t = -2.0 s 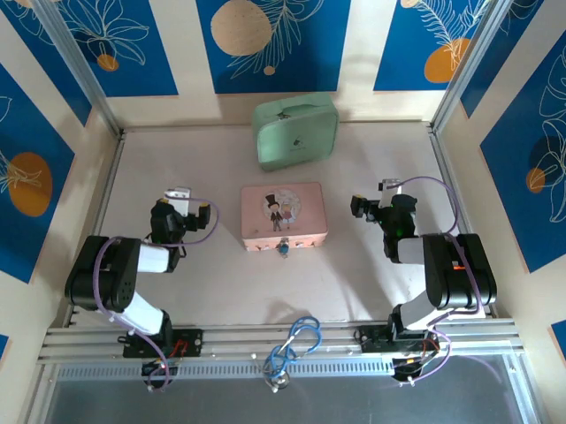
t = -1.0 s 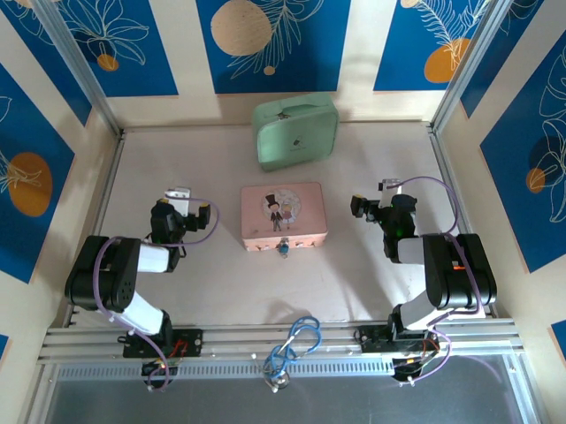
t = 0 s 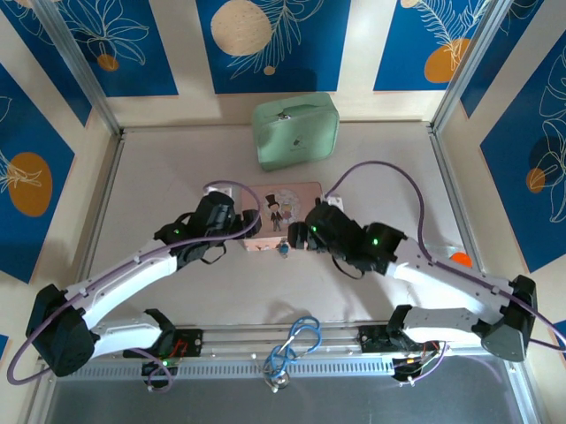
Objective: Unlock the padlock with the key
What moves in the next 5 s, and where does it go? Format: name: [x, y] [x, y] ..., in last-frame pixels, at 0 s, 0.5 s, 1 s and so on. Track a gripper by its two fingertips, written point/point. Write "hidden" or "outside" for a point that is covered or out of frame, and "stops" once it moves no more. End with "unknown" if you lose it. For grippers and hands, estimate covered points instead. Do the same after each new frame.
left gripper: [248, 213]/[256, 214] [261, 231]/[269, 231] [260, 225]/[268, 227] [260, 220]/[266, 223] [253, 223]/[259, 226] [248, 234]/[254, 238] [249, 237]/[255, 241] [252, 241]/[258, 245] [257, 245]/[264, 249] [264, 249]/[272, 254] [273, 247]/[282, 254]
right gripper: [290, 235]/[294, 224] [280, 255]/[283, 243] [276, 253]/[281, 241] [272, 251]/[279, 238] [268, 249]/[279, 240] [267, 250]/[281, 245] [268, 250]/[283, 246] [269, 250]/[286, 247] [271, 249]/[288, 248] [275, 247]/[290, 247] [279, 244]/[291, 245]

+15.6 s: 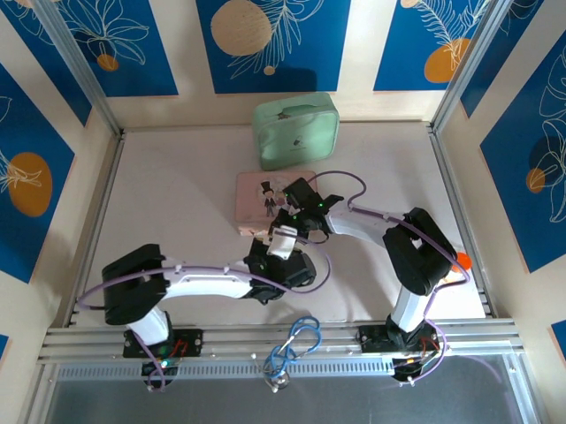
left gripper: [283, 245]/[289, 247] [253, 231]/[262, 238] [246, 229]/[254, 237] [248, 226]/[256, 235] [245, 216]/[252, 226] [243, 205]/[249, 217] [242, 201]/[248, 214] stops
right gripper: [273, 235]/[283, 240] [272, 238]/[283, 242] [270, 240]/[283, 244] [268, 242]/[289, 247] [275, 242]/[290, 238] [283, 241]/[291, 230] [287, 244]/[293, 229] [290, 248]/[295, 234] [293, 253]/[297, 238] [275, 253]/[278, 239] [264, 250]/[268, 237]

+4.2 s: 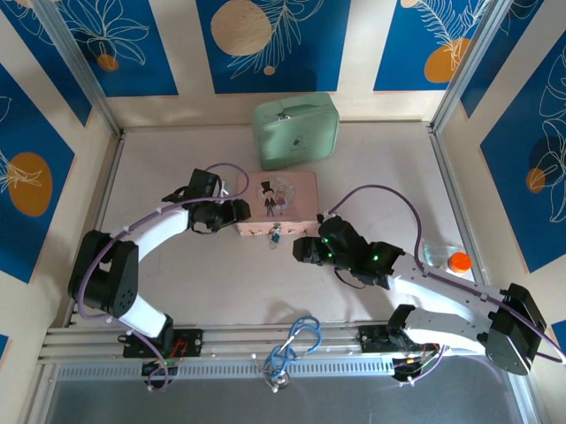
right gripper: [294, 254]/[298, 240] [263, 253]/[265, 238] [265, 248]/[270, 236] [264, 247]/[274, 238] [264, 247]/[276, 242] [264, 249]/[275, 245] [265, 250]/[276, 246] [267, 250]/[277, 244] [270, 251]/[278, 242] [266, 248]/[276, 241] [263, 247]/[274, 243]

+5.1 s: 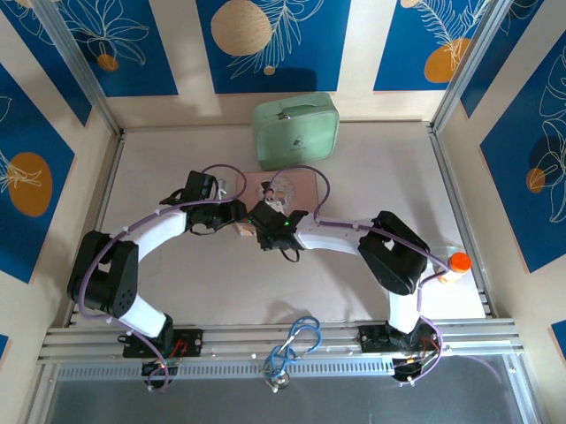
right gripper: [263, 247]/[273, 243] [260, 253]/[271, 246] [267, 250]/[275, 241] [261, 250]/[272, 244] [264, 249]/[275, 245] [264, 248]/[274, 246] [263, 251]/[273, 248] [261, 252]/[273, 249] [259, 251]/[271, 247] [259, 250]/[270, 247] [274, 242]/[280, 234]

